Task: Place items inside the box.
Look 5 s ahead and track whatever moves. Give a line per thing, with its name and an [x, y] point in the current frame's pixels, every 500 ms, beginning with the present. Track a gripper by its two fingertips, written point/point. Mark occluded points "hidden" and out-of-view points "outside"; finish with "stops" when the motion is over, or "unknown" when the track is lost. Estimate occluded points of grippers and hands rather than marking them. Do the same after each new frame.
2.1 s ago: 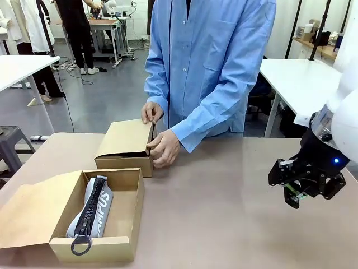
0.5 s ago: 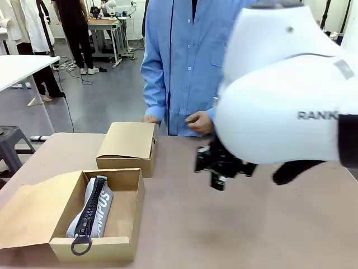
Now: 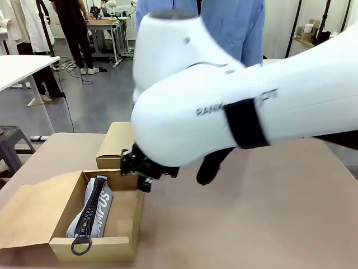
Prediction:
black stapler: [147, 181] [124, 192] [112, 200] [105, 199] [105, 202] [116, 210] [115, 223] [114, 225] stops
robot's right gripper: [148, 181]/[148, 181] [126, 193]/[126, 193] [117, 201]/[114, 201] [121, 198]/[108, 198] [128, 197]/[100, 196] [130, 191]/[97, 188] [171, 155]/[139, 146] [254, 162]/[229, 144] [352, 163]/[347, 130] outside outside

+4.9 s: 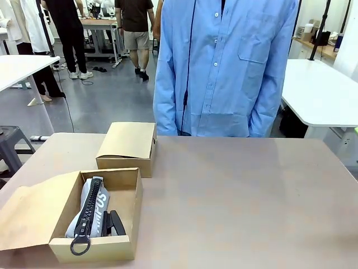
robot's left gripper: outside outside outside/[22, 118] outside outside/[1, 124] outside outside outside outside outside/[2, 202] outside/[15, 209]

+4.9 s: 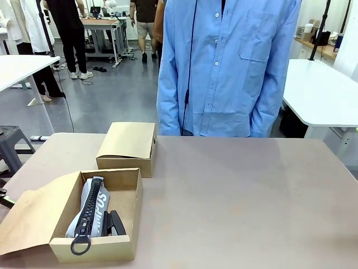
black stapler: [114, 225] [114, 225] [114, 225] [115, 225] [119, 224] [121, 224] [121, 224] [121, 224] hidden hidden hidden
cardboard box with hinged lid: [76, 216] [76, 216] [75, 215] [76, 215] [77, 213] [78, 210] [77, 204] [90, 202] [101, 206] [105, 213] [106, 211]
gray pencil case with black zipper: [89, 212] [89, 212] [89, 212] [91, 212] [95, 212] stops
robot's left gripper: outside/[14, 208] outside/[15, 209] outside outside/[10, 211] [1, 228]/[22, 206] [10, 212]/[30, 190] [20, 191]/[38, 166] [54, 162]/[63, 140] [95, 175]/[103, 154] [108, 201]/[119, 177] [106, 193]/[116, 170]

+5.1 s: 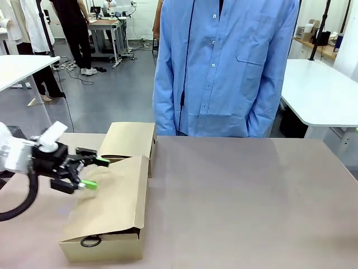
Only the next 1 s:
robot's left gripper: [100, 188]/[111, 166] [45, 163]/[59, 156] [37, 150]/[48, 169]

